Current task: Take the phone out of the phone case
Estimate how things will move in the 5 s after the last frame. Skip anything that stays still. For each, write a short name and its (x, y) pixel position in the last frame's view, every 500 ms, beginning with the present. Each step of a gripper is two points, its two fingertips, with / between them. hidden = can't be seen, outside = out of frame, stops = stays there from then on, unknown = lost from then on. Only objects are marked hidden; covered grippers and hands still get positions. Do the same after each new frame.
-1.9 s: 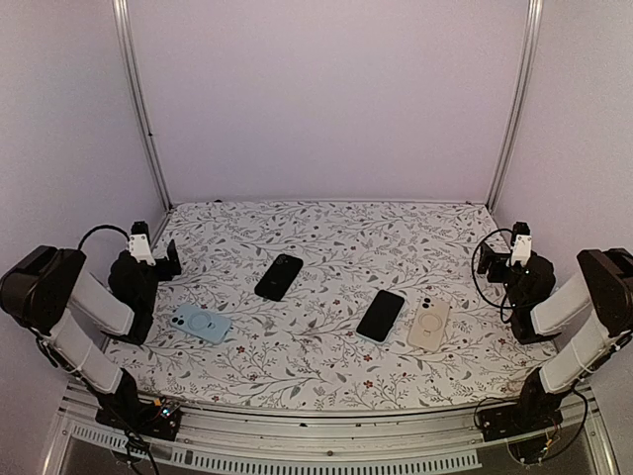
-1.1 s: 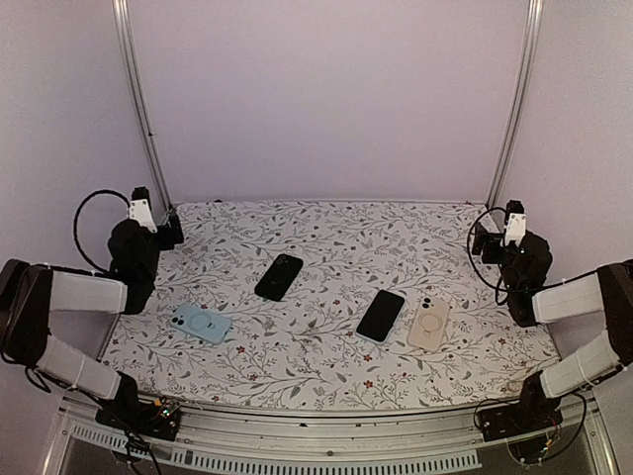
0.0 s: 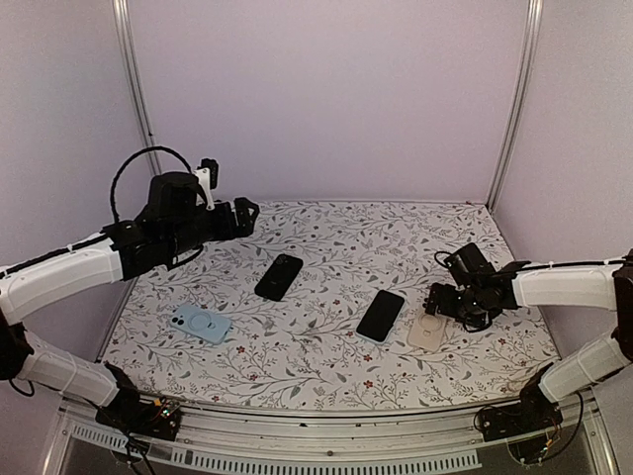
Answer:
black-screened phone: (429, 324) (429, 324) (426, 323) (424, 326) (423, 329) (412, 304) (373, 268) (343, 245) (338, 242) (333, 229) (324, 204)
beige phone case: (429, 324) (429, 324) (426, 323) (424, 326) (423, 329) (412, 304) (373, 268) (343, 245) (338, 242) (333, 229) (324, 205)
robot's left gripper: (221, 214)/(258, 209) (217, 217)/(253, 212) (218, 217)/(253, 213) (230, 221)/(263, 217) (249, 223)/(278, 219) (260, 224)/(286, 218) (290, 243)/(316, 238) (315, 249)/(336, 249) (331, 247)/(335, 247) (326, 242)/(328, 243) (309, 210)/(312, 212)
robot's right gripper: (428, 305)/(463, 316) (417, 299)/(452, 311) (411, 299)/(445, 307) (416, 308)/(446, 314) (409, 309)/(437, 313) (402, 274)/(429, 282) (363, 221)/(386, 235) (327, 210)/(352, 223) (329, 209)/(354, 221) (328, 201)/(359, 217) (356, 166)/(379, 187)

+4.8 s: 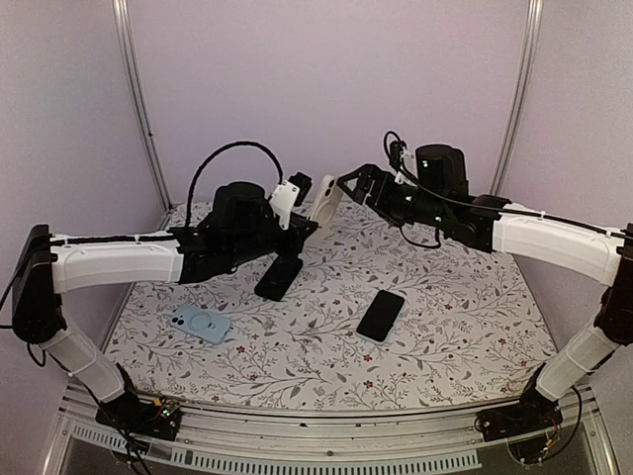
black-screened phone: (322, 206) (326, 203) (332, 204) (339, 212) (345, 209) (361, 195) (353, 193) (340, 193) (333, 190) (331, 186) (326, 183)
beige phone case: (322, 206) (326, 203) (332, 205) (339, 213) (345, 210) (361, 195) (353, 193) (340, 193) (333, 190) (331, 186) (326, 183)
robot's left gripper: (313, 224)/(315, 225) (308, 204)/(310, 207) (318, 213)/(320, 216) (321, 221)/(322, 224) (313, 207)/(330, 241) (322, 192)/(353, 229) (289, 183)/(307, 186) (309, 205)/(308, 197) (307, 194)/(306, 193) (304, 191)/(304, 189) (300, 189)/(299, 187)
robot's right gripper: (340, 181)/(368, 200) (359, 168)/(378, 190) (353, 189)/(365, 210) (352, 214)/(355, 219) (359, 223)/(361, 226) (377, 201)/(380, 203) (371, 200)/(373, 201) (357, 202)/(358, 203) (354, 195)/(354, 196) (358, 188)/(360, 193) (368, 193)/(369, 197)

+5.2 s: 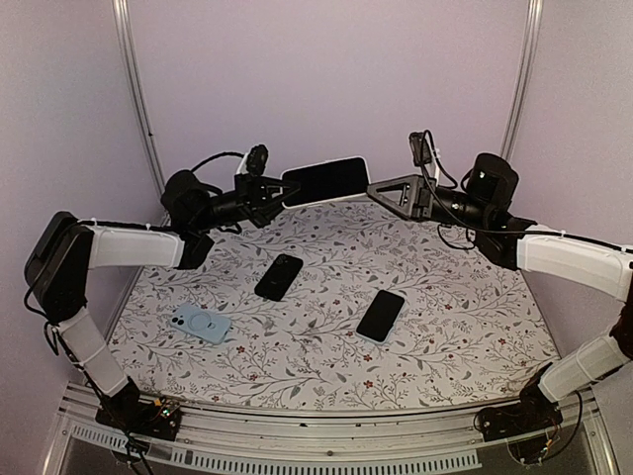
black-screened phone: (325, 182) (322, 183) (316, 174) (316, 178) (319, 179) (315, 160) (316, 158) (316, 152) (316, 157) stops
beige phone case: (325, 182) (322, 183) (316, 174) (316, 178) (319, 179) (315, 160) (316, 158) (316, 152) (316, 157) stops
robot's left gripper: (300, 189)/(299, 187) (296, 189)/(295, 187) (288, 181)/(287, 179) (290, 185)/(289, 183) (294, 186)/(292, 185) (289, 171)/(287, 169) (291, 168)/(289, 165) (288, 163)/(286, 160) (289, 167)/(287, 165) stops
robot's right gripper: (369, 189)/(370, 192) (368, 192)/(368, 194) (366, 205)/(367, 208) (374, 195)/(374, 195) (357, 183)/(356, 183) (351, 163)/(347, 161) (352, 169)/(345, 164) (357, 185)/(357, 187) (378, 169)/(373, 163) (363, 170)/(362, 172) (360, 168)/(362, 172)

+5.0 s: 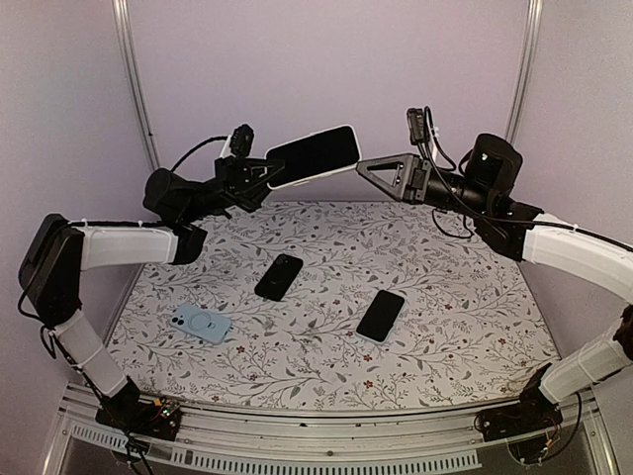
black-screened phone: (313, 157) (310, 157) (311, 160) (314, 168) (315, 173) (316, 168) (322, 169) (323, 170) (326, 177) (337, 196) (337, 203)
beige phone case: (313, 157) (310, 157) (311, 161) (314, 170) (315, 173) (316, 169) (322, 170) (323, 171) (326, 179) (337, 198) (337, 205)
robot's left gripper: (287, 168)/(285, 167) (285, 168)/(283, 167) (286, 171)/(284, 169) (290, 180)/(289, 179) (291, 184)/(290, 183) (293, 180)/(292, 179) (299, 180)/(299, 179) (301, 178)/(300, 177) (302, 183)/(302, 183) (312, 201)/(311, 201) (310, 207)/(309, 206)
robot's right gripper: (360, 167)/(361, 171) (356, 169)/(358, 174) (356, 174)/(360, 180) (357, 183)/(362, 190) (355, 186)/(359, 194) (356, 182)/(358, 188) (354, 183)/(355, 187) (352, 187)/(353, 190) (348, 188)/(349, 195) (348, 186)/(348, 189) (347, 194)/(346, 200)

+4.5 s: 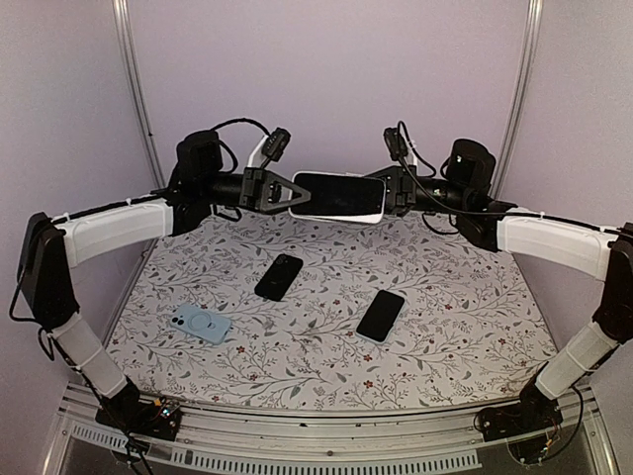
black-screened phone: (337, 196) (337, 203) (336, 210) (337, 207) (337, 202) (330, 200) (312, 202) (301, 203) stops
beige phone case: (337, 198) (337, 204) (336, 211) (337, 208) (339, 203) (332, 200) (315, 201) (305, 202) stops
robot's left gripper: (311, 200)/(310, 199) (310, 207)/(310, 206) (310, 210)/(309, 209) (308, 213)/(308, 206) (296, 235)/(300, 215) (303, 230)/(302, 199) (316, 227)/(315, 193) (315, 228)/(315, 194) (315, 225)/(315, 197) (316, 226)/(316, 199) (316, 229)/(317, 202)
robot's right gripper: (348, 186)/(348, 190) (346, 194)/(346, 199) (348, 202)/(348, 208) (348, 201)/(348, 203) (353, 198)/(354, 200) (345, 188)/(348, 189) (317, 188)/(321, 187) (308, 192)/(313, 190) (310, 191)/(314, 189) (312, 190)/(317, 188) (318, 187)/(322, 184)

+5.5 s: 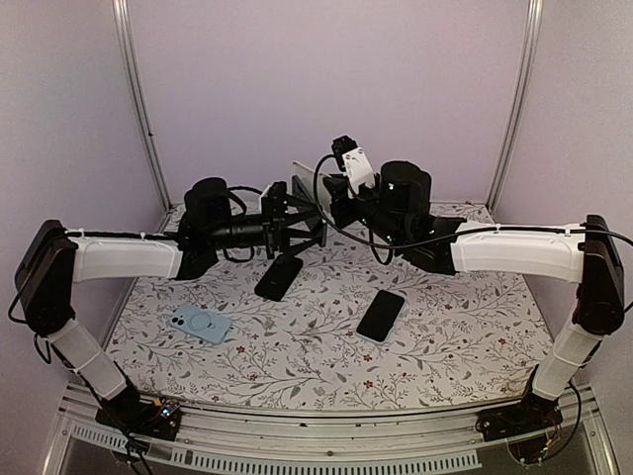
black-screened phone: (309, 211) (312, 223) (308, 225) (308, 225) (305, 221) (303, 223) (301, 245) (297, 288) (293, 332) (295, 345) (299, 344)
beige phone case: (315, 190) (324, 174) (414, 209) (444, 247) (451, 268) (449, 278) stops
robot's left gripper: (319, 237)/(321, 211) (320, 247)/(324, 223) (313, 250)/(319, 229) (313, 251)/(319, 229) (310, 246)/(316, 225) (309, 247)/(315, 226) (303, 264)/(314, 247) (294, 308)/(315, 299) (277, 361)/(304, 361) (283, 363)/(312, 363) (284, 363)/(313, 364)
robot's right gripper: (326, 180)/(330, 178) (337, 166)/(342, 165) (425, 203)/(429, 204) (462, 245)/(464, 248) (458, 255)/(466, 268) (461, 258)/(479, 280) (448, 250)/(474, 268) (429, 238)/(457, 250) (416, 243)/(446, 251) (412, 245)/(441, 251) (409, 245)/(438, 250)

